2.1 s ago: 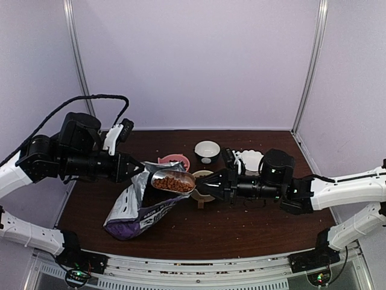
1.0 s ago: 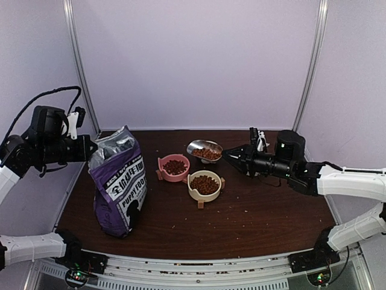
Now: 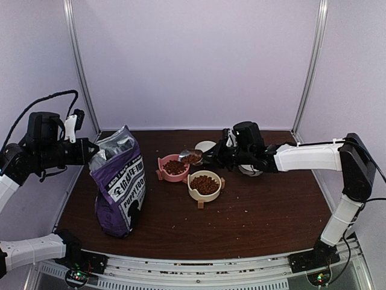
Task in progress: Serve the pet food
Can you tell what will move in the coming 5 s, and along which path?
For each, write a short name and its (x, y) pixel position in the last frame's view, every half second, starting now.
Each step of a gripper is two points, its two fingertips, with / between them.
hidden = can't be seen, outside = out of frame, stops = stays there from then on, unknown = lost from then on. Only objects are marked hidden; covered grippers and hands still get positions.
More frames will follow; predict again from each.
metal scoop: (195, 157) (195, 155) (197, 153) (197, 151) (195, 150) (194, 151) (196, 154) (185, 197) (181, 206) stops
robot's left gripper: (97, 149)/(98, 149) (99, 149)/(99, 149) (102, 149)/(102, 149) (104, 149)/(104, 149) stops
robot's right gripper: (204, 155)/(205, 157) (203, 152)/(204, 154) (204, 150)/(205, 151) (202, 148)/(204, 149) (199, 148)/(201, 149) (198, 149)/(200, 149) (204, 152)/(206, 153) (190, 195)/(192, 195) (184, 204)/(186, 204) (178, 206)/(197, 206) (188, 193)/(212, 194)

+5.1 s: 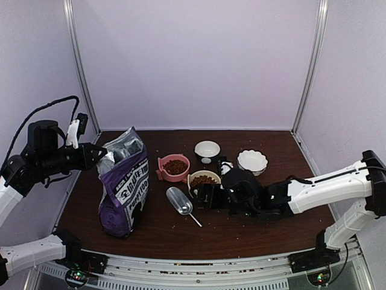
purple puppy food bag: (124, 183) (123, 194) (118, 205) (128, 212) (145, 218) (160, 218) (160, 218) (160, 218) (161, 217) (163, 216) (172, 213)
robot's left gripper: (106, 152)/(106, 152) (111, 163)/(111, 163) (104, 175)/(104, 175) (112, 188)/(112, 188) (139, 189)/(139, 189) (158, 189)/(158, 189) (158, 189)/(158, 189) (159, 188)/(158, 189) (160, 184)/(159, 189) (171, 174)/(168, 202) (179, 179)/(179, 212)
robot's right gripper: (191, 191)/(215, 191) (212, 181)/(235, 180) (212, 173)/(235, 171) (213, 170)/(232, 164) (232, 186)/(243, 174) (234, 203)/(241, 183) (221, 213)/(226, 189) (200, 210)/(206, 179) (191, 201)/(192, 192) (200, 195)/(200, 194) (210, 191)/(210, 191)

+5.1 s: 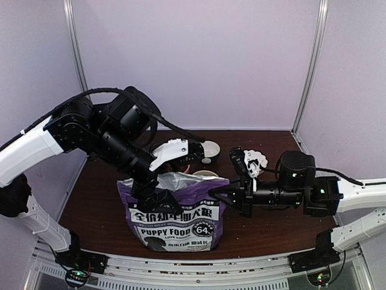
robot's left gripper: (181, 180)/(181, 213) (182, 189)/(182, 198) (181, 193)/(181, 193) (181, 193)/(181, 194) (181, 193)/(181, 193) (189, 182)/(192, 201) (208, 193)/(208, 198) (208, 194)/(208, 195) (208, 195)/(208, 195) (205, 189)/(206, 194) (204, 192)/(204, 192)
robot's right gripper: (210, 191)/(210, 191) (210, 192)/(210, 191) (222, 190)/(224, 178) (217, 191)/(219, 183) (216, 189)/(216, 189) (216, 191)/(216, 191) (218, 193)/(218, 193) (218, 193)/(218, 190) (213, 193)/(213, 193) (216, 191)/(216, 191) (210, 192)/(211, 189)

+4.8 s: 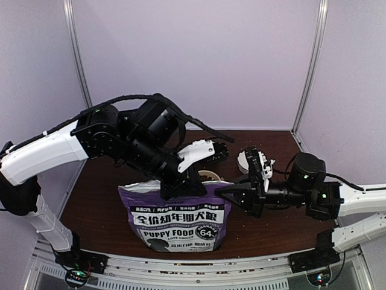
robot's left gripper: (204, 192)/(204, 192) (203, 191)/(203, 191) (203, 191)/(203, 192) (199, 191)/(200, 191) (199, 190)/(199, 191) (196, 189)/(197, 190) (193, 190)/(193, 191) (190, 190)/(191, 190) (188, 189)/(188, 189) (185, 187)/(186, 189) (182, 185)/(182, 188)
robot's right gripper: (216, 191)/(216, 189) (206, 193)/(207, 188) (207, 189)/(207, 188) (208, 188)/(208, 188) (210, 187)/(210, 187) (210, 186)/(210, 186) (211, 186)/(211, 186) (212, 185)/(212, 185) stops

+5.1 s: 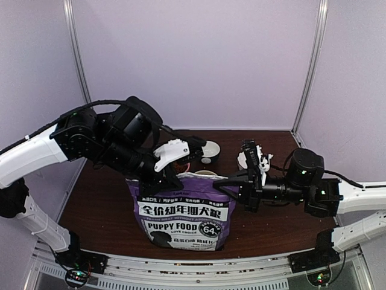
purple puppy food bag: (183, 211) (184, 210) (185, 208) (186, 208) (186, 207) (187, 207) (188, 206) stops
robot's left gripper: (180, 185)/(180, 186) (177, 183)/(178, 186) (174, 182)/(174, 183) (171, 180)/(171, 181) (168, 179)/(169, 180) (165, 177)/(165, 178) (162, 176)/(162, 176) (158, 175)/(159, 176) (155, 175)/(155, 176) (150, 174)/(150, 174) (149, 173)/(150, 175)

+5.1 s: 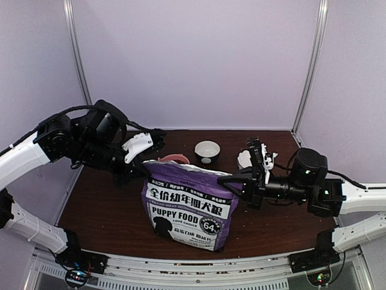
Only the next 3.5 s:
robot's left gripper: (147, 173)/(148, 175) (147, 174)/(147, 174) (134, 164)/(138, 173) (125, 130)/(137, 151) (146, 99)/(165, 110) (96, 131)/(115, 127) (65, 168)/(84, 160) (66, 160)/(86, 155)
robot's right gripper: (218, 181)/(218, 181) (218, 181)/(218, 181) (219, 182)/(220, 180) (225, 173)/(232, 151) (223, 131)/(243, 128) (266, 141)/(286, 147) (298, 154)/(318, 159) (300, 154)/(320, 160)

